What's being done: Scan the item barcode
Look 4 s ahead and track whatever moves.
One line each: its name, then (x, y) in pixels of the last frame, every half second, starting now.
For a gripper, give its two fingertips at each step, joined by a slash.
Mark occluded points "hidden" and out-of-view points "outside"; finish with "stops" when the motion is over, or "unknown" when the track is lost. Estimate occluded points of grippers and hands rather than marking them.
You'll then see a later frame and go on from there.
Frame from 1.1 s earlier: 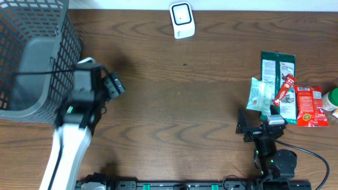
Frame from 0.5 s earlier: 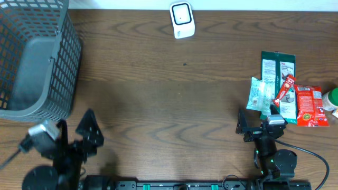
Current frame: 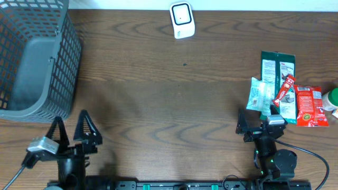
robot's left gripper: (60, 116)/(84, 109) (71, 101)/(92, 98) (90, 108)/(113, 106) stops

